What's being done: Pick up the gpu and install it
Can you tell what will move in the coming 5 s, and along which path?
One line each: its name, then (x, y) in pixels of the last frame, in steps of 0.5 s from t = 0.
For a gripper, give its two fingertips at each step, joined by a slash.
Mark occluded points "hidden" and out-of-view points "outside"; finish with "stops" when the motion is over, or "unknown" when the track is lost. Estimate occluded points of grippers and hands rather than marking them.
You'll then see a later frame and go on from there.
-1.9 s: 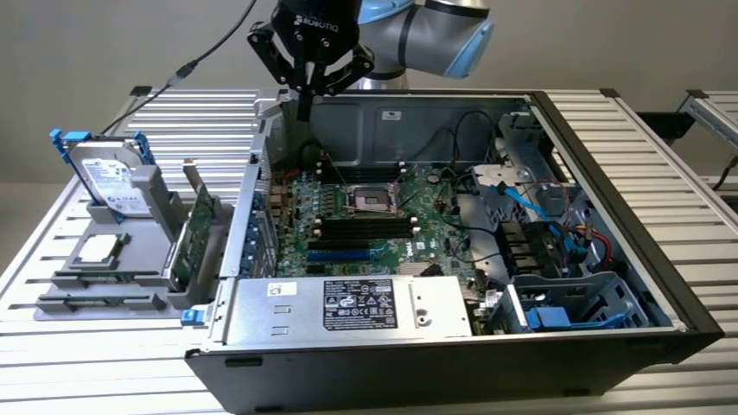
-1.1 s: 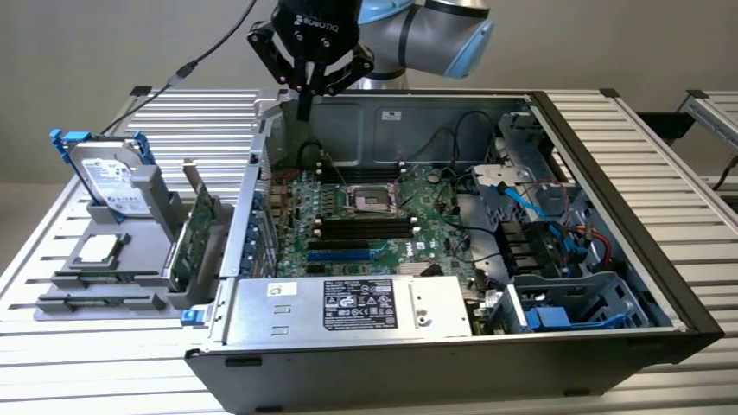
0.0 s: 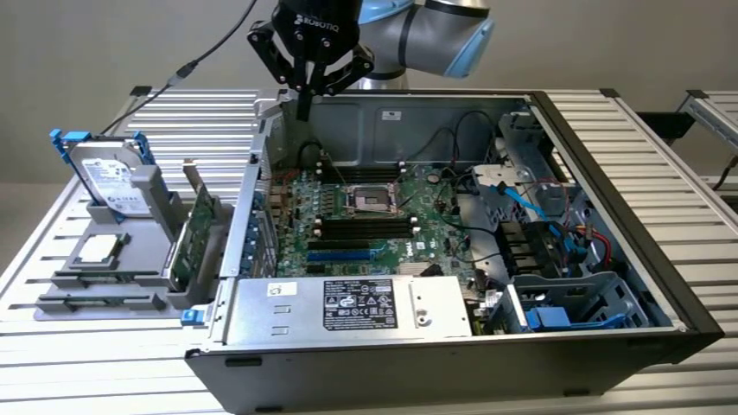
gripper: (302, 116)/(302, 116) (302, 115)/(301, 115) (301, 115)/(301, 115) (301, 115)/(300, 115) (301, 115)/(300, 115) (301, 115)/(300, 115) (299, 103)/(299, 103) (299, 100)/(299, 100) (301, 102)/(301, 102) (308, 110)/(308, 110) (316, 117)/(315, 117)

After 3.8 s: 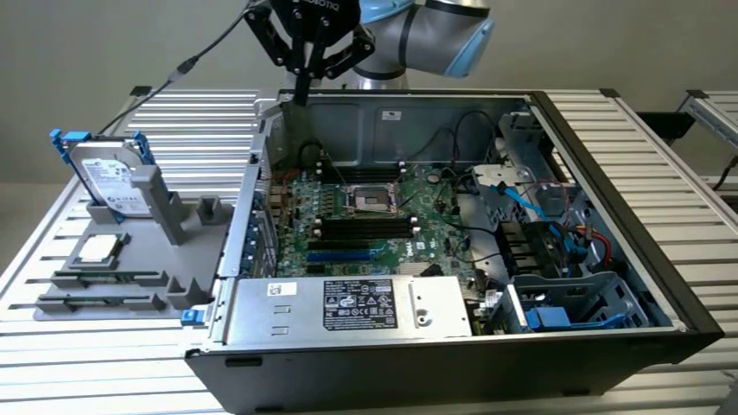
gripper: (300, 101)/(299, 101) (305, 107)/(304, 106) (313, 115)/(313, 115) (318, 118)/(317, 118) (318, 119)/(318, 119) (318, 118)/(317, 118) stops

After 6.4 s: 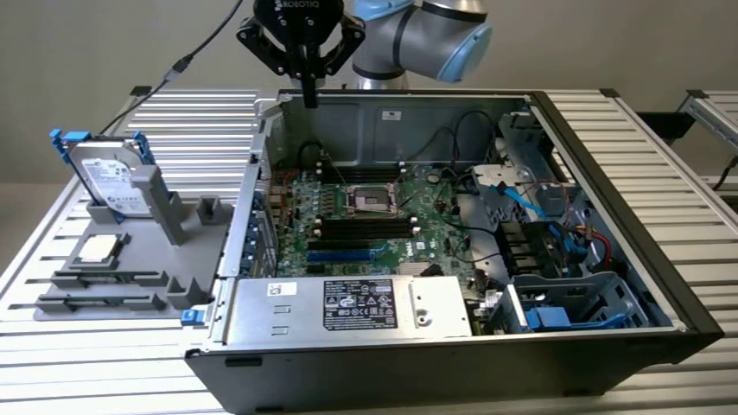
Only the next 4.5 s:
green graphics card: hidden hidden hidden (457, 182) hidden hidden hidden (194, 237) stops
gripper: (311, 103)/(311, 103) (314, 110)/(314, 110) (318, 118)/(318, 118) stops

